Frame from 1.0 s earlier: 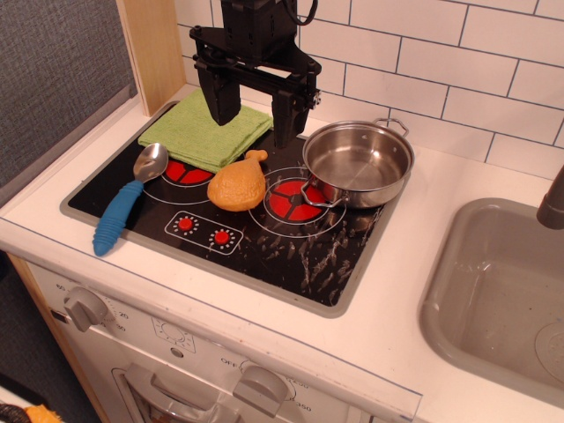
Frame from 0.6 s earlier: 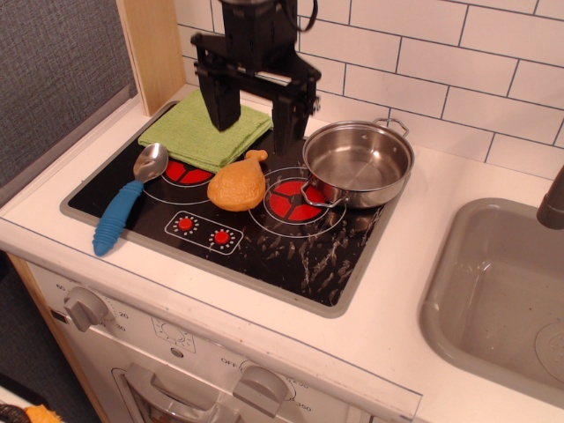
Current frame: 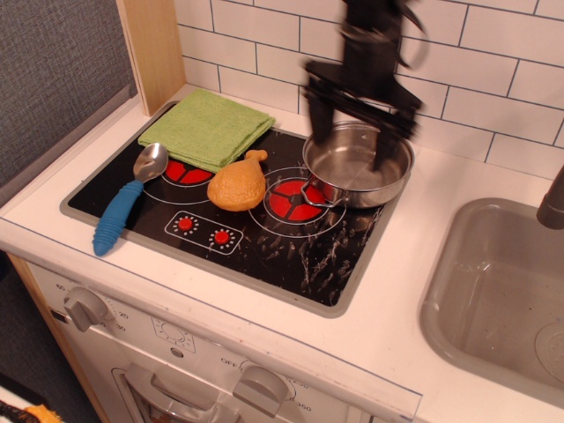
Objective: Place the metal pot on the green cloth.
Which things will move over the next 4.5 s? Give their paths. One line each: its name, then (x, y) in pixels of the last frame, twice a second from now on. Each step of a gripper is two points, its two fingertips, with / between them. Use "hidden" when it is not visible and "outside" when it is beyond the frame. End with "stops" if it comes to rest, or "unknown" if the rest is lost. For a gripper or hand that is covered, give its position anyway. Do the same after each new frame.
metal pot: (357, 167) (357, 167) (356, 167) (331, 137) (307, 107) (254, 95) (205, 102) (198, 114) (202, 117) (203, 116)
black gripper: (321, 145)/(379, 169) (350, 176)/(405, 199) (376, 193)/(402, 209) (359, 159)/(379, 172) (341, 125)/(356, 135) (291, 109)/(303, 117) (239, 112)/(251, 120) (230, 126)/(244, 134) (226, 131)/(248, 140) (245, 92)/(293, 110)

